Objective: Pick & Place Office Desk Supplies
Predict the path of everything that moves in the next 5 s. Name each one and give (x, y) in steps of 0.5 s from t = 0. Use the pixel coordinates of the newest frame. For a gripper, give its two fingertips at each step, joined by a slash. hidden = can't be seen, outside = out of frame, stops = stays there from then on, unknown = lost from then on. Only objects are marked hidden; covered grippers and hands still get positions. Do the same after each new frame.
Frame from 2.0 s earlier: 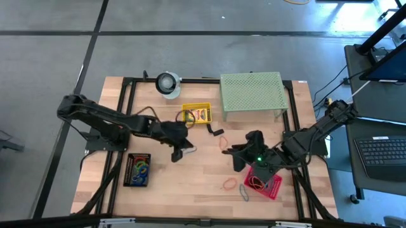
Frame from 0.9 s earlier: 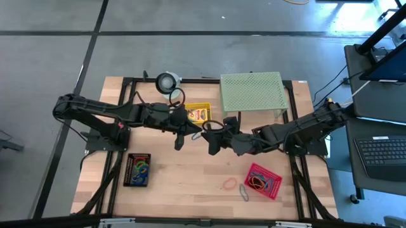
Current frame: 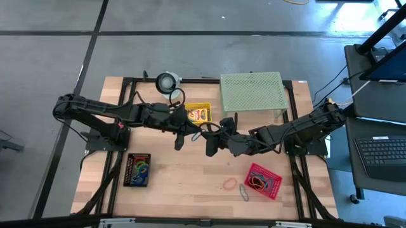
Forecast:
light blue rubber band: (196, 136) (199, 136) hidden hidden hidden hidden hidden hidden hidden (262, 179) (262, 179)
robot's left gripper: (200, 131)/(200, 131) (199, 128)/(199, 133) (194, 128)/(194, 134) (200, 126)/(200, 132) (192, 123)/(192, 128) (188, 120)/(188, 126) (187, 121)/(187, 126) (186, 122)/(186, 127) (180, 122)/(180, 127) (162, 106)/(162, 111) (158, 101)/(158, 106)
robot's right gripper: (202, 133)/(202, 133) (203, 132)/(203, 132) (233, 147)/(233, 147) (262, 179)/(262, 179) (260, 185)/(260, 185) (258, 177)/(258, 177) (258, 184)/(262, 181) (258, 185)/(265, 179) (250, 178)/(255, 173) (225, 138)/(228, 133) (219, 138)/(218, 133)

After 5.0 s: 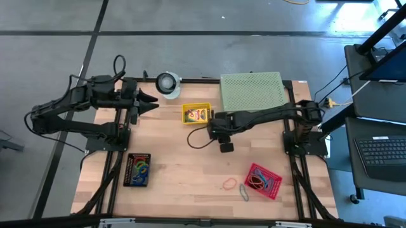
robot's right gripper: (219, 138)/(218, 133) (216, 137)/(216, 131) (217, 137)/(217, 132) (217, 135)/(217, 134) (214, 136)/(214, 136) (203, 148)/(203, 148) (224, 150)/(224, 150) (250, 173)/(250, 173) (258, 184)/(258, 184) (257, 185)/(258, 184) (260, 183)/(264, 181)

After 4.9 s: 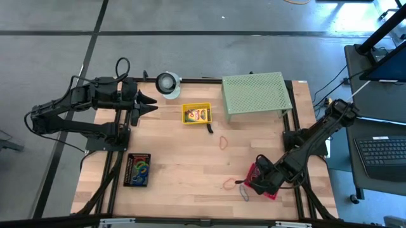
pink plastic basket: (263, 181) (263, 178) (263, 175) stops
robot's right gripper: (260, 184)/(264, 181) (262, 178)/(266, 175) (258, 171)/(261, 169) (254, 163)/(257, 162) (256, 168)/(259, 166) (248, 177)/(252, 174) (240, 197)/(243, 194) (242, 191)/(245, 189) (239, 192)/(247, 189) (242, 193)/(247, 191) (241, 191)/(241, 191)

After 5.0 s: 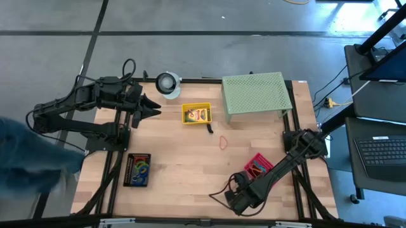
robot's left gripper: (160, 108)/(161, 113) (160, 108)/(161, 113) (160, 108)/(161, 113) (160, 108)/(161, 113) (160, 106)/(161, 111) (160, 106)/(161, 111) (160, 106)/(161, 111) (161, 107)/(162, 111) (161, 106)/(162, 111) (161, 106)/(162, 111) (156, 99)/(155, 105)
robot's right gripper: (241, 191)/(241, 191) (239, 194)/(239, 194) (255, 175)/(255, 175) (264, 168)/(264, 168) (262, 169)/(263, 169) (258, 171)/(267, 168) (234, 176)/(237, 169) (231, 180)/(231, 174) (230, 180)/(230, 175) (230, 178)/(230, 178) (231, 172)/(231, 172)

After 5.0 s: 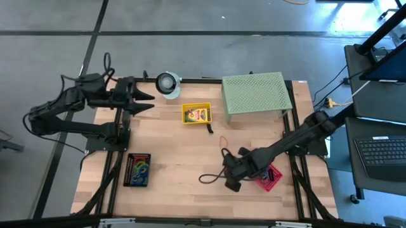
robot's right gripper: (231, 172)/(231, 172) (256, 164)/(256, 164) (266, 169)/(266, 169) (265, 171)/(265, 171) (266, 167)/(267, 167) (261, 174)/(268, 168) (237, 156)/(244, 152) (221, 142)/(226, 141) (225, 144)/(229, 143) (226, 138)/(230, 137) (224, 144)/(228, 143)

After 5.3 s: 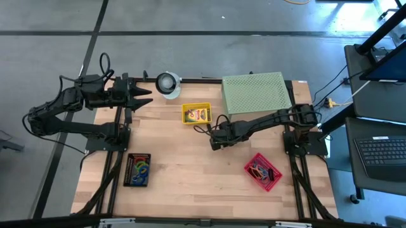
orange rubber band: (223, 142) hidden hidden hidden hidden hidden hidden hidden hidden (259, 174) (259, 174)
robot's right gripper: (227, 144)/(227, 144) (226, 146)/(226, 146) (231, 152)/(231, 152) (256, 156)/(256, 156) (268, 169)/(268, 169) (270, 169)/(270, 169) (271, 174)/(274, 167) (264, 175)/(267, 167) (237, 161)/(241, 155) (208, 143)/(210, 140) (205, 137)/(208, 133)

